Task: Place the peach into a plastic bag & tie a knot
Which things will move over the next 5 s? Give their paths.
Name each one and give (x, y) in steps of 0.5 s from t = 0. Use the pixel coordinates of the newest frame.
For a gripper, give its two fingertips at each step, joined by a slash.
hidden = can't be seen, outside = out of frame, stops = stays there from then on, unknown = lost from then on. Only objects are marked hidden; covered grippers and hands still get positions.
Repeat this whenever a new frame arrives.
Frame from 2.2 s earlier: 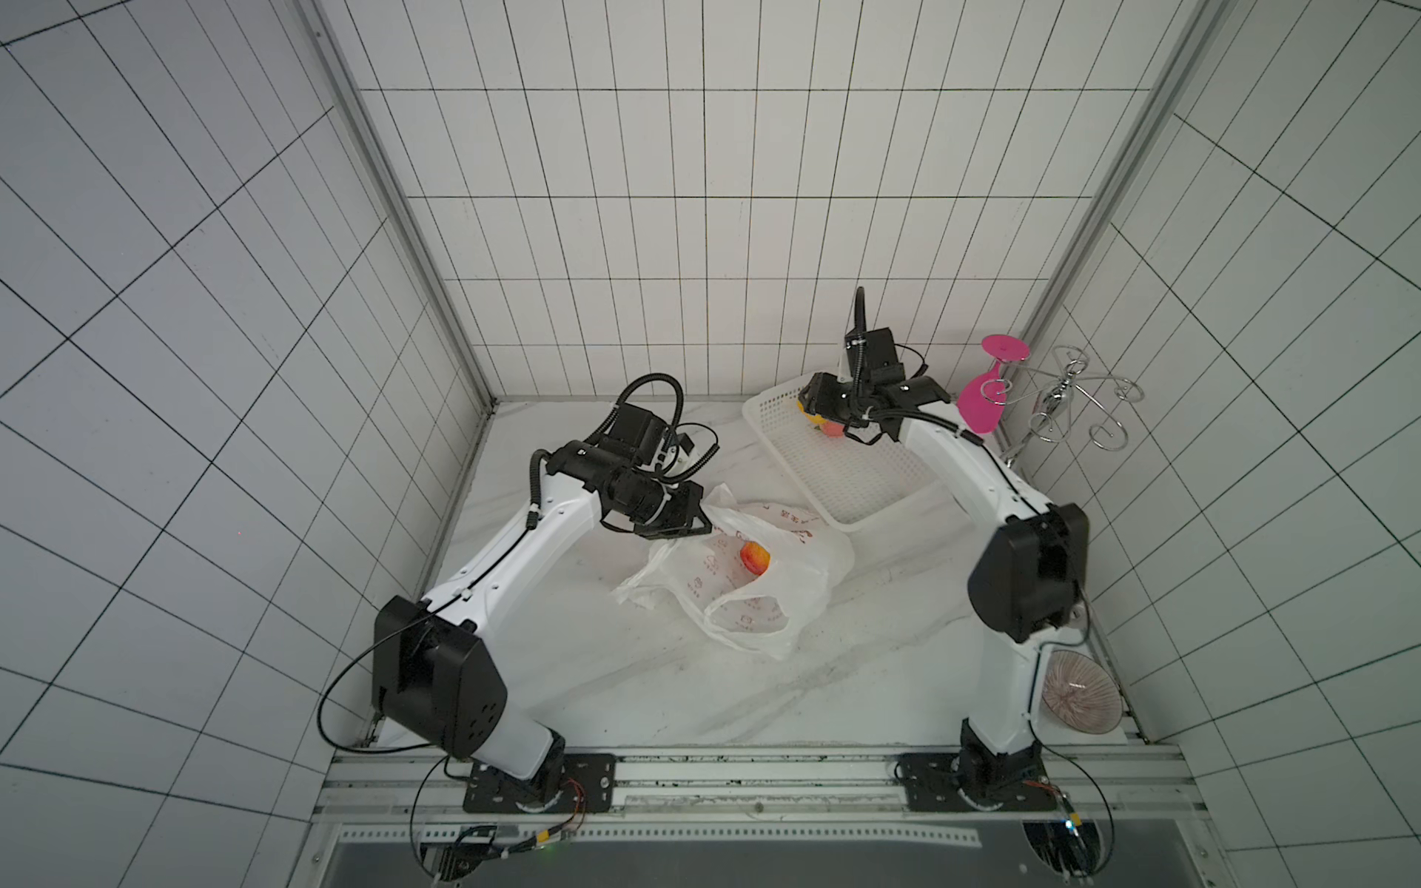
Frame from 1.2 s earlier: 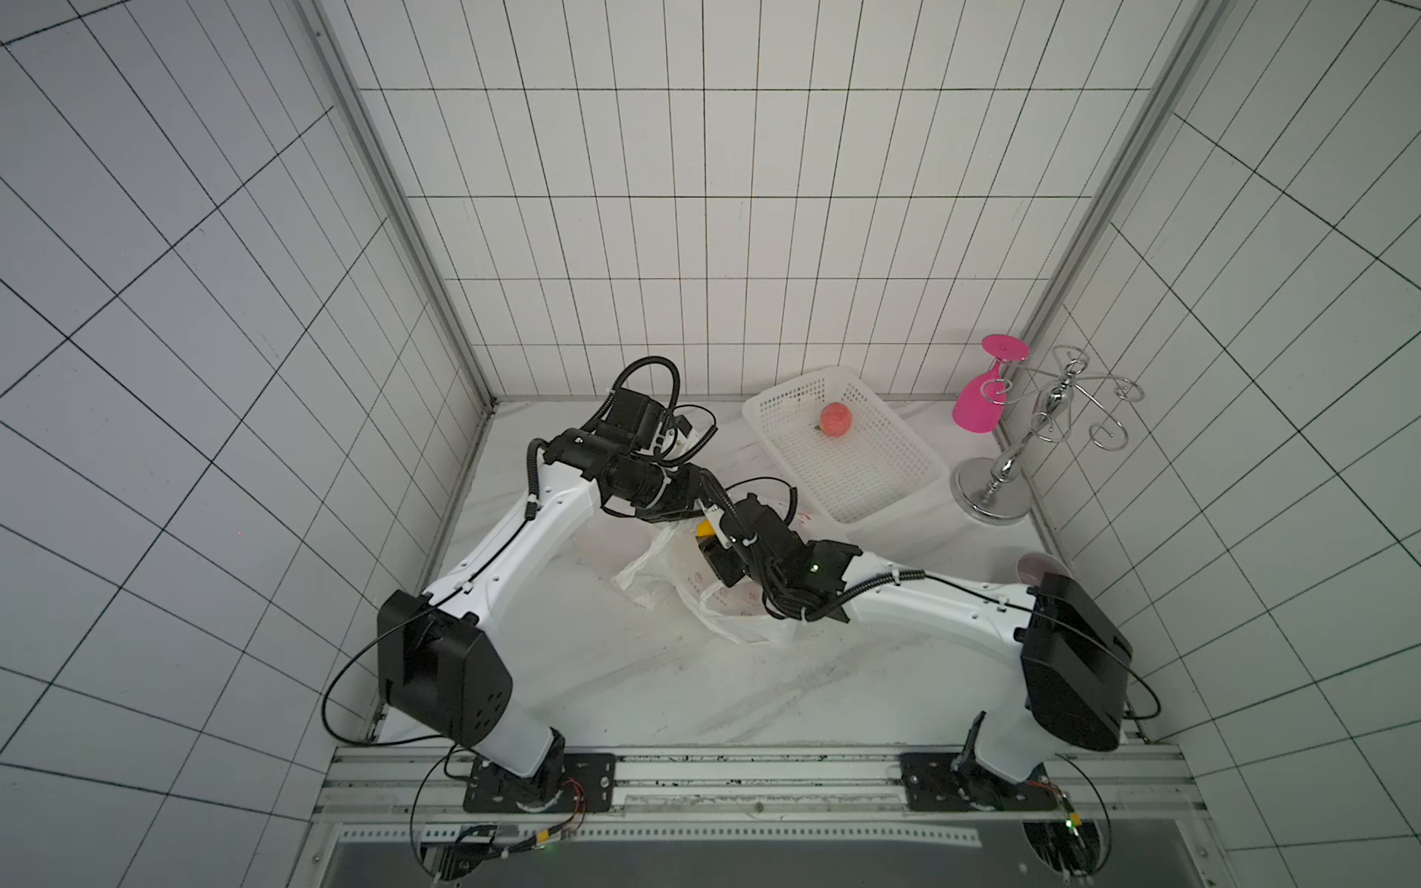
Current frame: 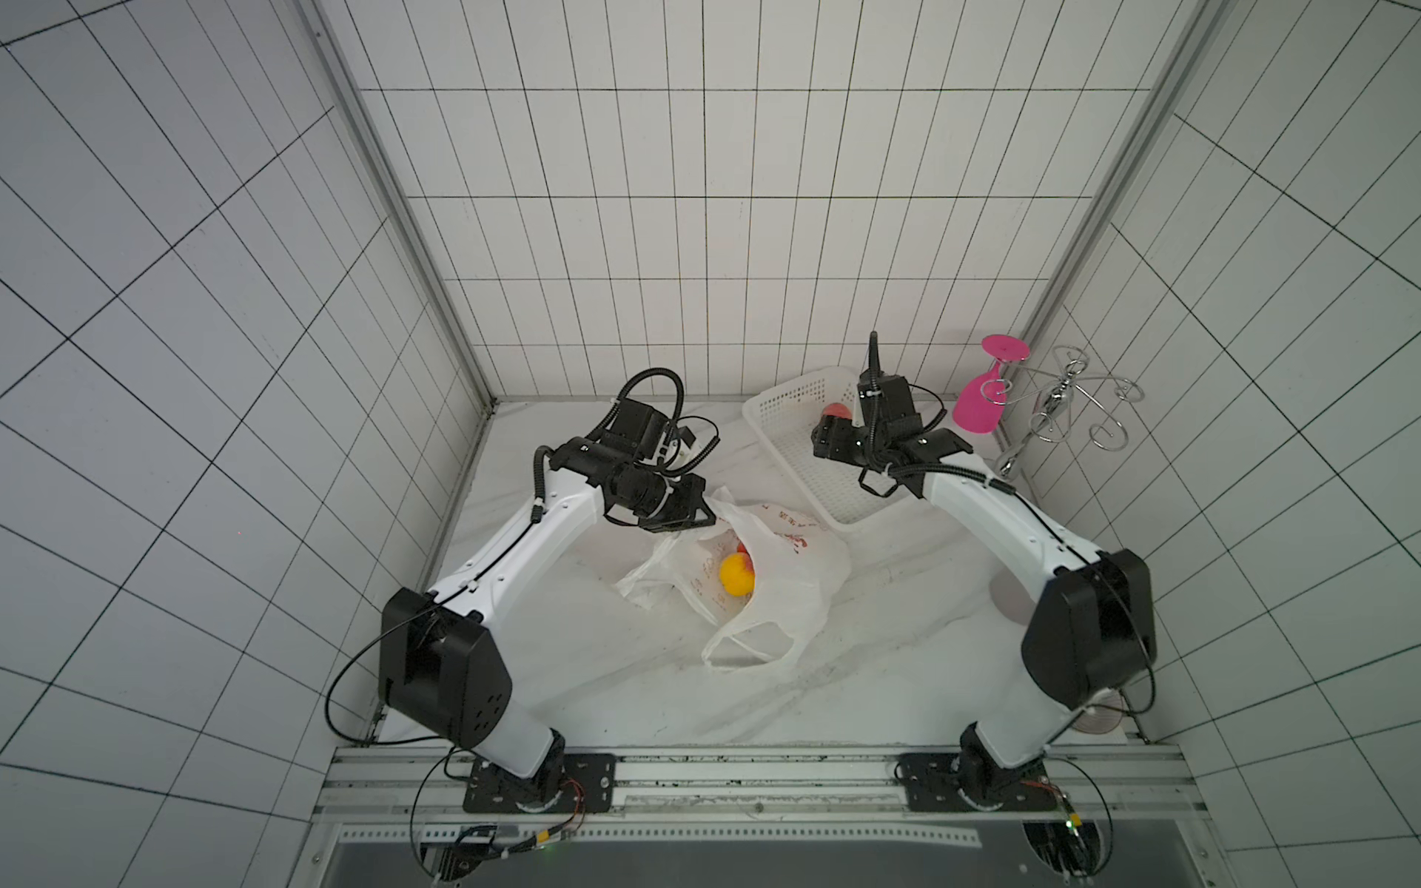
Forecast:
pink peach: (835, 420) hidden hidden (853, 371) (776, 512) (722, 577) (755, 559) (766, 571) (760, 584) (753, 598) (744, 601)
robot's right gripper: (814, 434)/(853, 443) (820, 413)/(856, 423) (826, 422)/(851, 428) (833, 379)/(858, 386) (759, 523)/(784, 513) (714, 597)/(738, 578) (762, 586)/(791, 567) (771, 610)/(811, 579) (781, 637)/(807, 600) (823, 570)/(823, 569) (771, 623)/(788, 594)

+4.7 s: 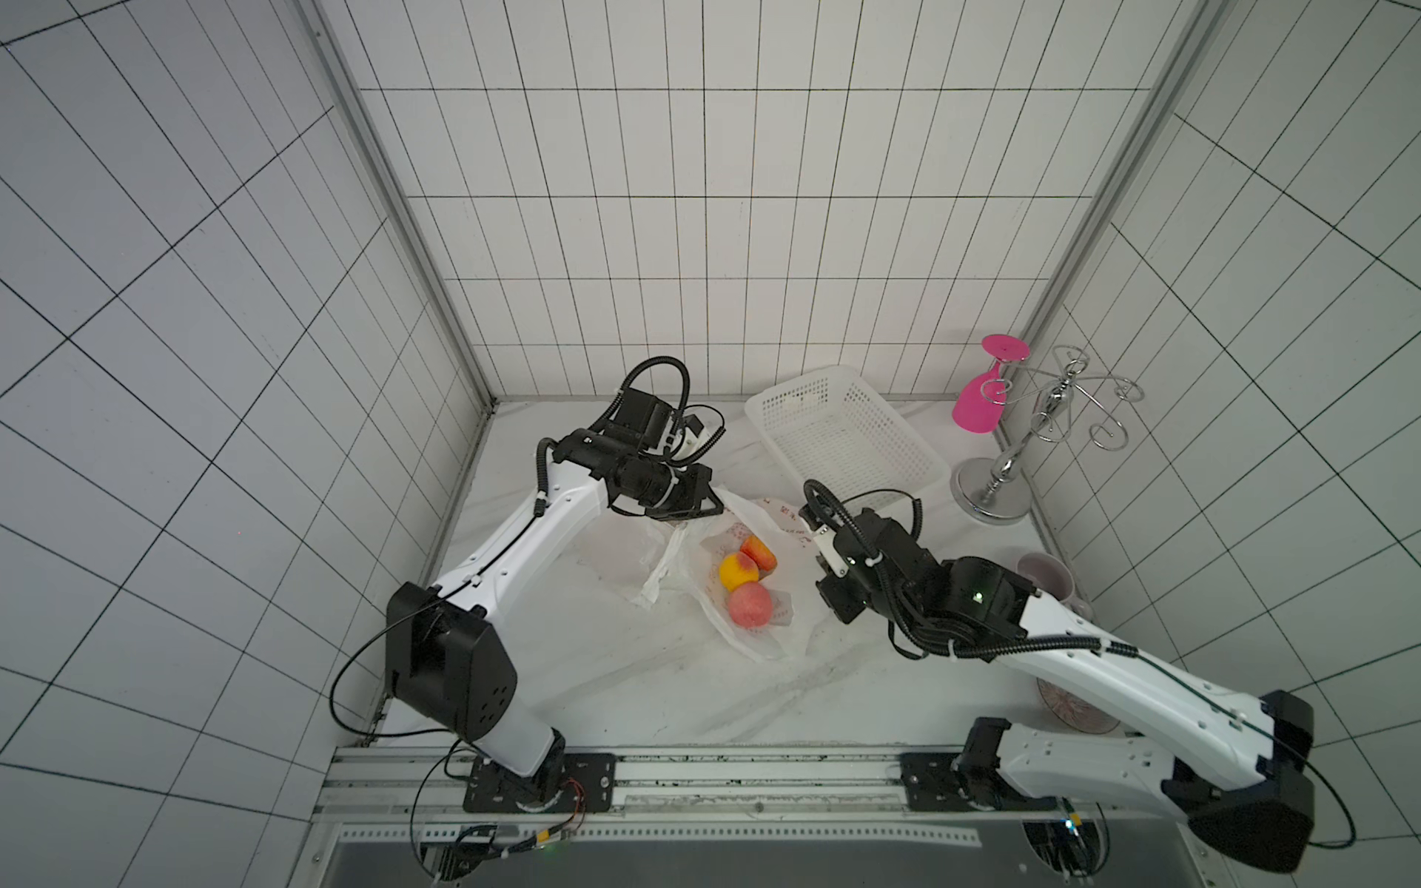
white plastic bag with red print: (744, 573) (742, 567) (741, 562) (740, 554) (755, 538) (783, 517) (804, 529) (809, 532) (810, 531) (805, 536) (811, 553)
pink peach: (750, 604) (739, 599) (728, 594) (722, 587) (729, 568) (725, 552) hidden hidden hidden (762, 597) (786, 618)
robot's left gripper: (723, 511)/(723, 511) (725, 508)/(725, 508) (724, 511)/(724, 511) (720, 497)/(720, 497) (716, 488)/(716, 488) (748, 453)/(751, 453) (700, 438)/(732, 433) (684, 478)/(721, 478) (722, 463)/(722, 463) (705, 456)/(705, 456) (738, 450)/(738, 450)
robot's right gripper: (819, 563)/(822, 560) (764, 639)/(779, 604) (770, 634)/(775, 616) (804, 577)/(805, 576) (834, 503)/(835, 502) (888, 460)/(889, 461) (897, 468)/(898, 469) (907, 465)/(907, 466) (906, 467)/(906, 468) (926, 477)/(927, 477) (912, 484)/(913, 485)

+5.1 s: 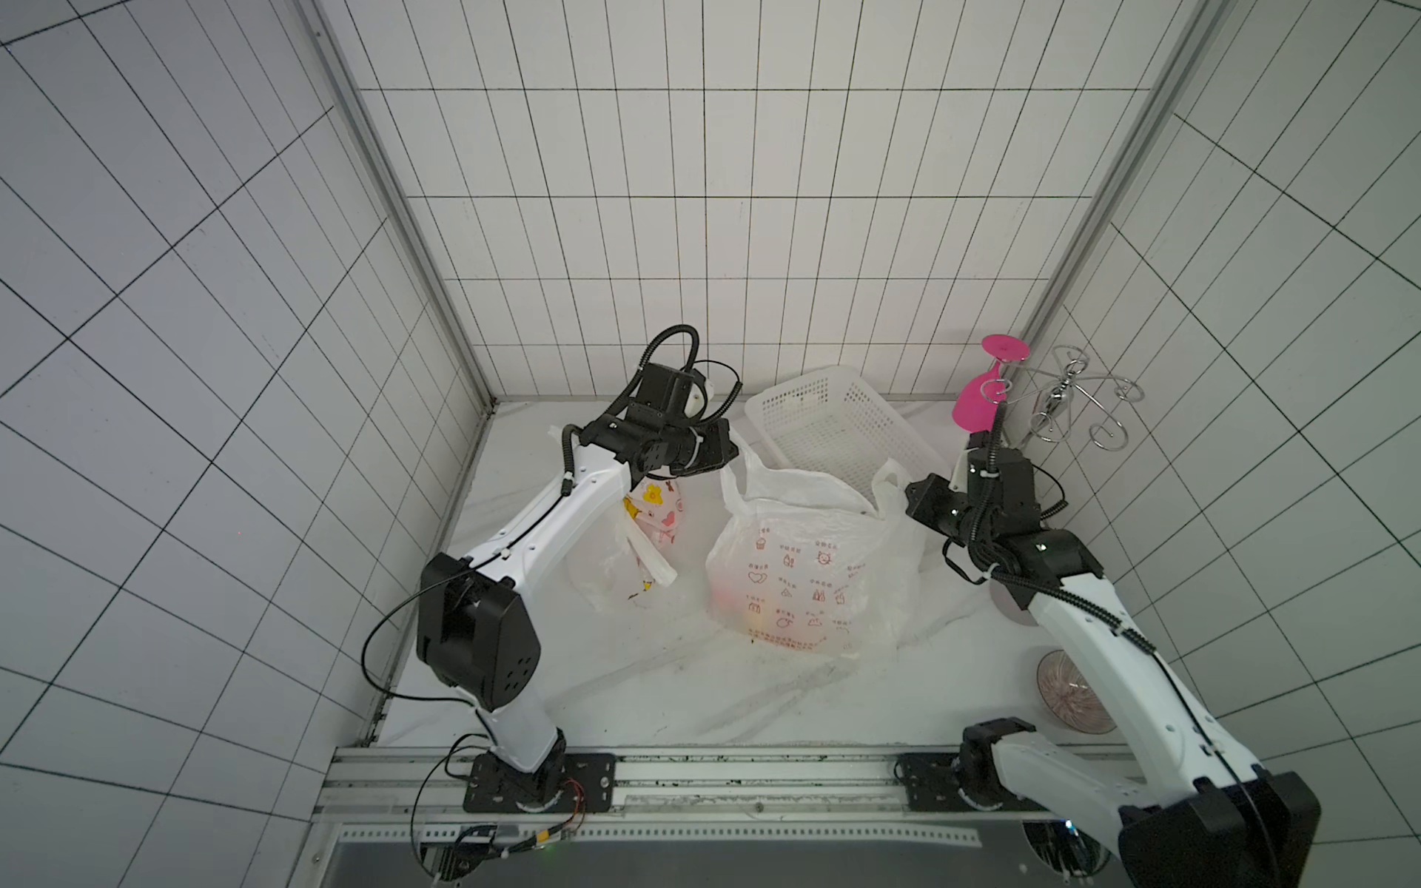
white plastic bag with red print: (813, 557) (814, 548) (811, 541) (804, 533) (803, 532) (801, 530) (797, 528) stops
pink peach: (793, 624) (795, 615) (793, 611) (788, 604) (788, 604) (788, 604) (784, 601) (768, 591) (735, 563) (728, 546) (736, 558)
robot's left gripper: (739, 452)/(739, 452) (744, 430)/(744, 430) (741, 429)/(741, 429) (730, 423)/(730, 423) (730, 424)/(730, 424) (730, 425)/(730, 425) (720, 420)/(720, 420) (719, 417)/(722, 416) (687, 433)/(706, 435) (666, 381)/(676, 408) (694, 438)/(713, 467)
robot's right gripper: (909, 488)/(914, 491) (887, 425)/(933, 421) (759, 455)/(797, 447) (742, 497)/(776, 480) (744, 482)/(782, 461) (731, 460)/(768, 441) (726, 495)/(755, 479) (740, 498)/(748, 491) (746, 485)/(746, 485) stops

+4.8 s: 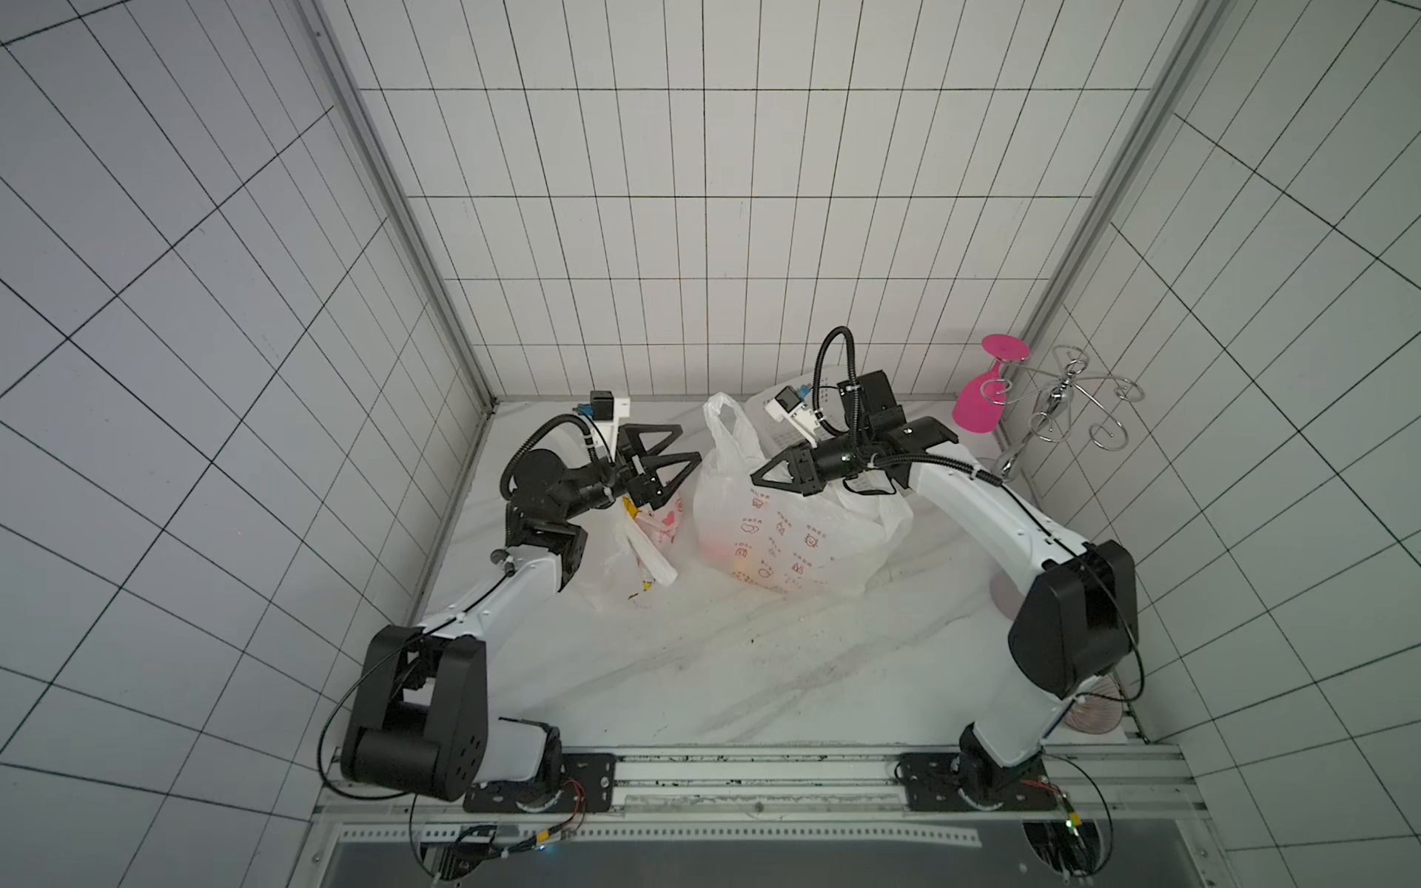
pink peach: (737, 553) (734, 567) (730, 575) (726, 575) (726, 577) (726, 577) (726, 577) (728, 581) (725, 582) stops
robot's left gripper: (680, 428)/(698, 455) (729, 445)/(748, 479) (746, 454)/(756, 474) (749, 476)/(750, 478) (741, 477)/(741, 477) (750, 479)/(750, 479) (752, 481)/(752, 481) (749, 488)/(753, 492) (745, 477)/(745, 477) stops
robot's right gripper: (753, 480)/(753, 479) (746, 492)/(746, 492) (741, 513)/(741, 513) (738, 512)/(738, 512) (769, 471)/(790, 465) (719, 471)/(752, 460) (714, 448)/(748, 439) (723, 436)/(724, 436) (736, 413)/(759, 411) (856, 463)/(904, 447) (823, 477)/(838, 472)

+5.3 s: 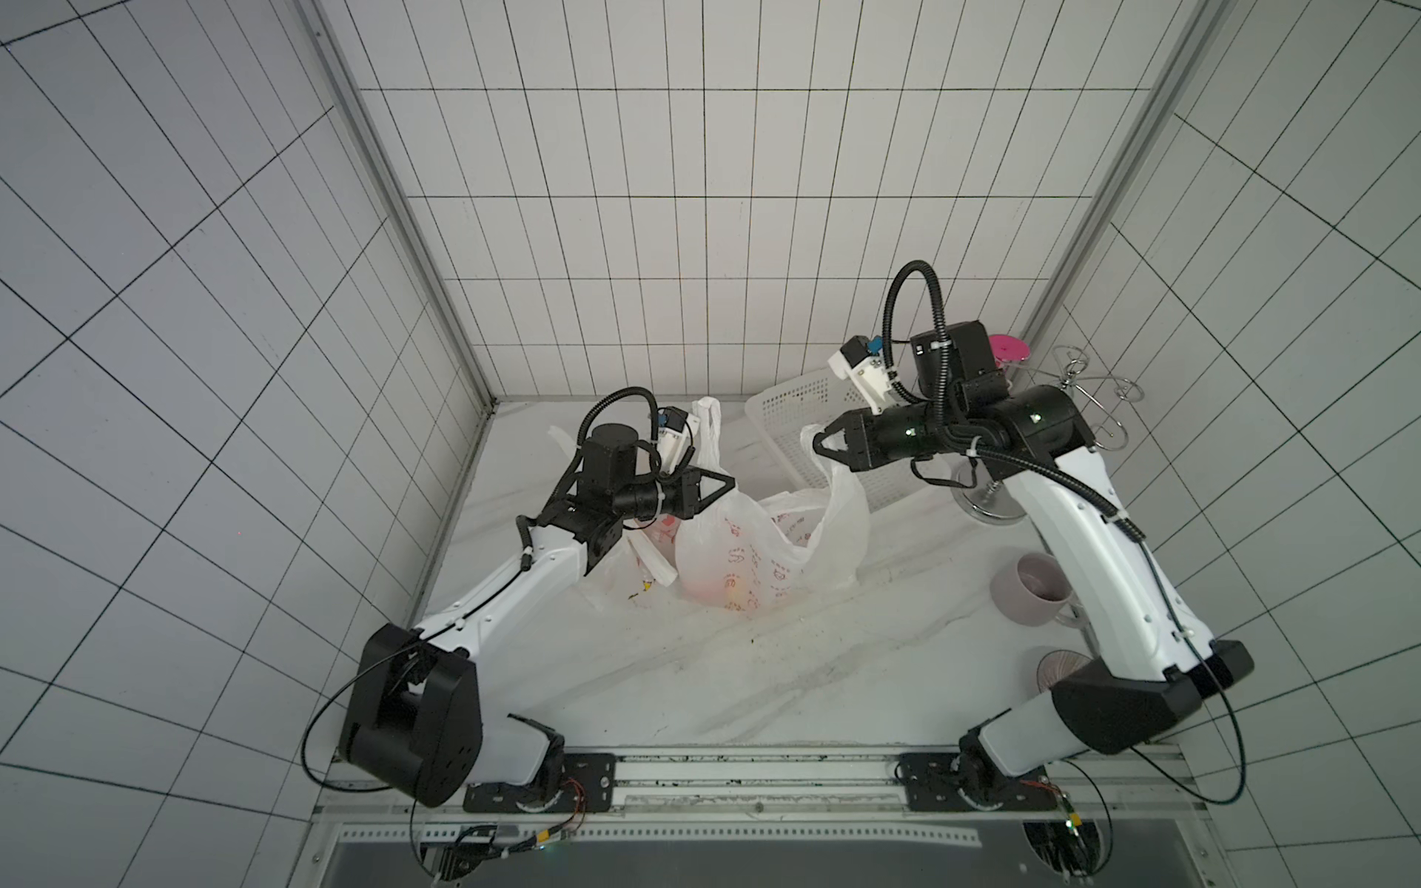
white plastic bag with red print: (770, 533) (799, 532) (772, 527) (765, 524) (754, 532) (748, 531) (758, 543) (773, 568) (775, 582) stops
yellow peach: (739, 593) (790, 606) (777, 596) (775, 593) hidden hidden hidden hidden hidden hidden hidden
pink peach: (713, 582) (759, 612) (741, 601) (738, 596) (734, 592) (731, 586) (736, 593) (742, 604) hidden hidden hidden
robot's left gripper: (734, 483)/(734, 483) (727, 514)/(727, 514) (700, 509)/(700, 509) (689, 497)/(689, 497) (697, 487)/(697, 487) (687, 482)/(687, 482) (690, 479)/(690, 479) (748, 533)/(748, 533) (769, 540)/(777, 544) (754, 541)/(764, 553) (766, 530)/(774, 543)
robot's right gripper: (811, 445)/(812, 445) (806, 385)/(807, 385) (782, 400)/(797, 407) (850, 399)/(874, 402) (805, 460)/(830, 446) (798, 474)/(805, 458) (803, 463)/(804, 463) (816, 542)/(817, 542) (792, 554)/(792, 553) stops

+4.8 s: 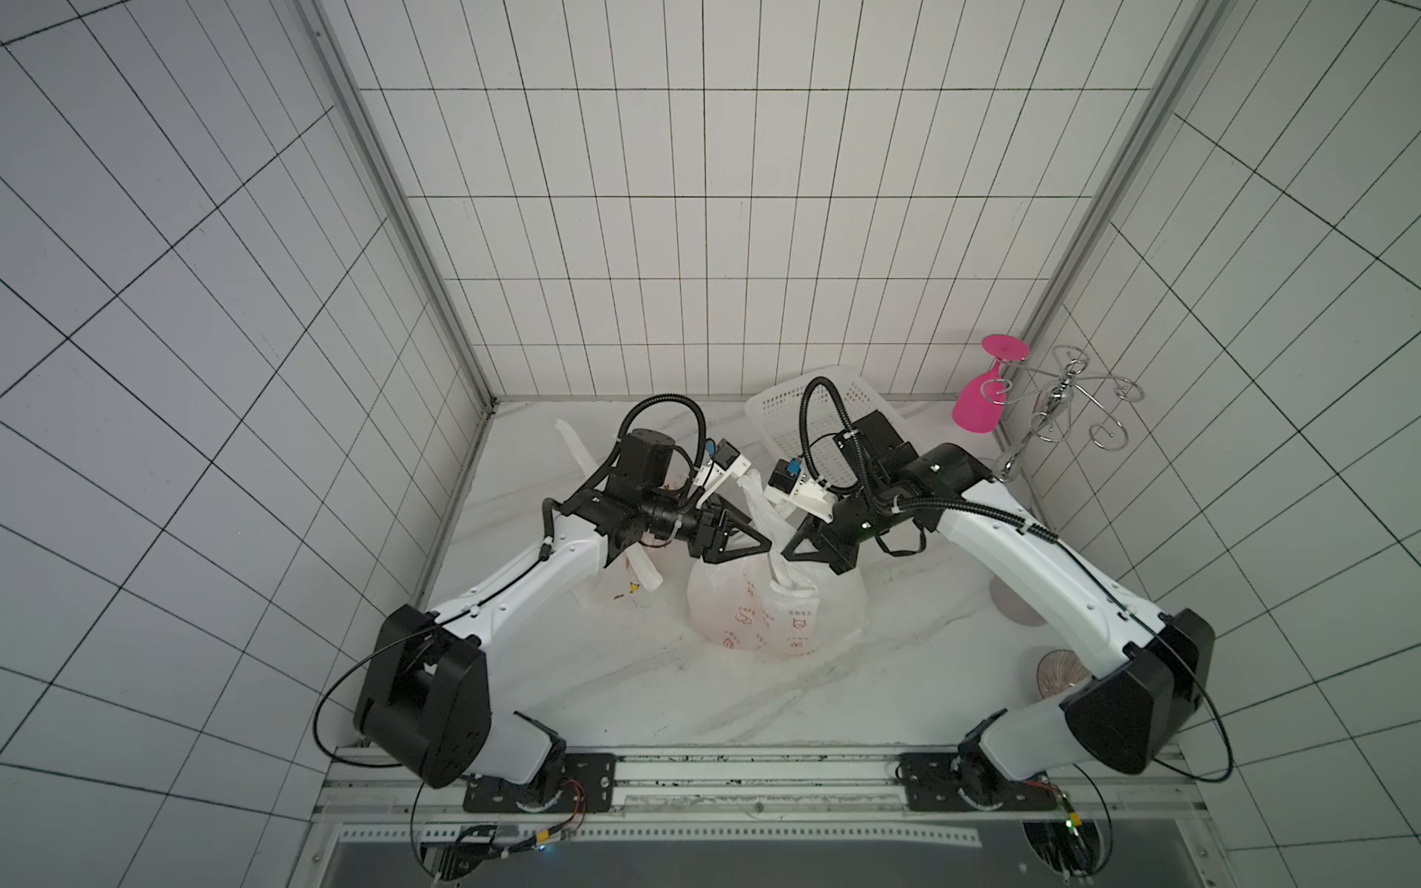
white plastic bag with red print: (775, 579) (777, 579) (777, 579) (775, 576) (770, 570) (768, 568) (768, 567) (764, 562) (752, 554) stops
robot's left gripper: (761, 532)/(770, 547) (769, 525)/(776, 533) (779, 525)/(786, 536) (782, 520)/(782, 520) (770, 504)/(770, 504) (773, 510)/(773, 510) (765, 505)/(773, 513) (769, 499)/(769, 500) (762, 494)/(762, 494) (748, 501)/(749, 502) (747, 500)/(747, 500)
robot's right gripper: (785, 558)/(785, 558) (783, 558)/(784, 557) (782, 558)/(782, 558) (784, 545)/(785, 545) (799, 499)/(823, 499) (776, 468)/(783, 470) (762, 459)/(763, 459) (758, 453)/(758, 454) (773, 474)/(773, 474) (764, 508)/(764, 508) (752, 534)/(753, 534)

